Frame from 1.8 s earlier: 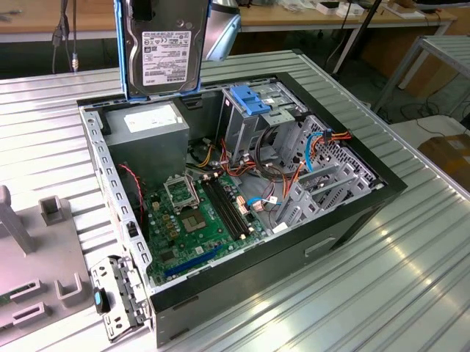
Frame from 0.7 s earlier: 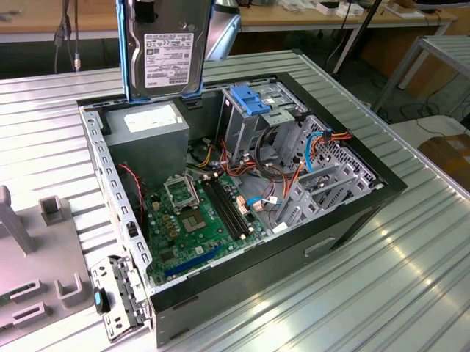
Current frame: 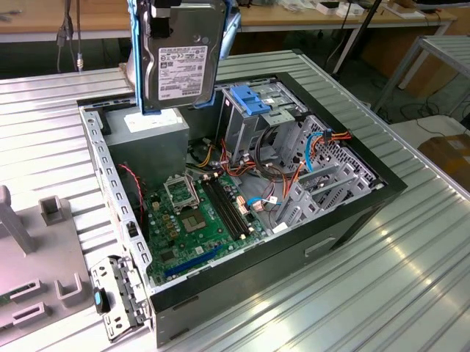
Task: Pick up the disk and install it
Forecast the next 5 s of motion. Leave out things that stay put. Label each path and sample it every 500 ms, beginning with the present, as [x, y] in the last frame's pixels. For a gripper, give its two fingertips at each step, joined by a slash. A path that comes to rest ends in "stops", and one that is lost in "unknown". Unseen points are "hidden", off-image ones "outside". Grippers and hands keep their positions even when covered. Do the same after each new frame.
hard disk in blue caddy: [181, 56] [188, 63] [196, 71] [205, 78] [216, 82] [227, 82] [242, 82] [250, 83] [260, 86] [273, 94] [286, 102]
gripper: [156, 25]/[164, 37] [163, 32]/[171, 45] [170, 40]/[178, 54] [181, 50]/[190, 64] [192, 53]/[201, 67] [205, 54]/[215, 67] [221, 53]/[231, 66] [233, 53]/[243, 66] [240, 58]/[251, 71] [253, 73]/[265, 87] [269, 76]/[281, 90]

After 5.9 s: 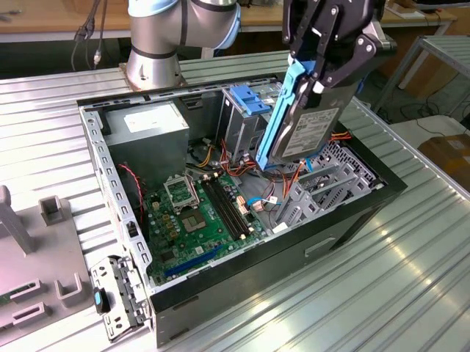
hard disk in blue caddy: [310, 117] [318, 119] [327, 122] [335, 125] [340, 125] [345, 126] [346, 129] [347, 133] [346, 135] [345, 138] [344, 141]
gripper: [298, 89]/[311, 103] [308, 91]/[322, 105] [320, 95]/[334, 109] [329, 98]/[343, 112] [336, 99]/[350, 113] [342, 100]/[355, 114] [344, 106]/[357, 119] [343, 108]/[357, 122] [342, 111]/[355, 125] [342, 114]/[354, 127] [341, 116]/[354, 130]

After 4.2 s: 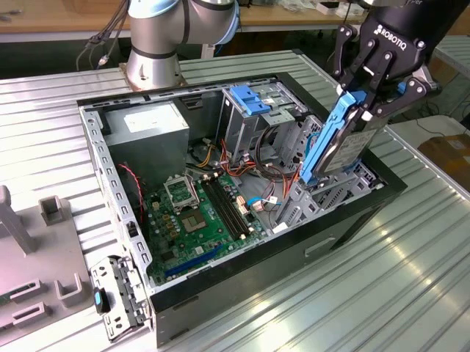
hard disk in blue caddy: [346, 136] [345, 139] [344, 142] [344, 145] [343, 146] [343, 147] [342, 148] [341, 150] [339, 153] [337, 156] [334, 161]
gripper: [342, 113]/[355, 126] [341, 115]/[354, 128] [341, 117]/[354, 130] [341, 120]/[354, 134] [340, 122]/[353, 136] [340, 123]/[353, 136] [339, 124]/[352, 137] [337, 127]/[350, 140] [335, 130]/[347, 144] [333, 134]/[345, 147] [330, 138]/[342, 151]

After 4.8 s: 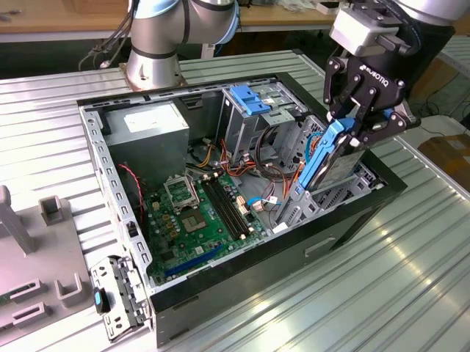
hard disk in blue caddy: [336, 158] [332, 165] [327, 174] [319, 186] [312, 198] stops
gripper: [332, 136]/[344, 149] [328, 143]/[339, 156] [321, 154]/[332, 167] [318, 156]/[330, 170] [319, 156]/[330, 169] [332, 160]/[332, 161] [336, 159]/[336, 160] [336, 159]/[336, 160] [337, 159]/[337, 159] stops

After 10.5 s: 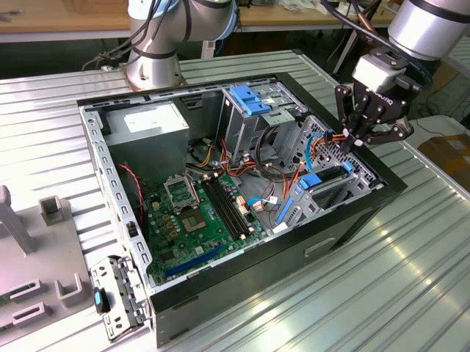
gripper: [347, 148]/[348, 148] [346, 147]/[347, 147] [346, 147]/[348, 148] [344, 145]/[351, 149] [343, 143]/[351, 148] [343, 143]/[351, 147] [343, 141]/[354, 148] [346, 139]/[358, 145] [347, 138]/[360, 143] [348, 137]/[360, 141] [347, 136]/[359, 139]

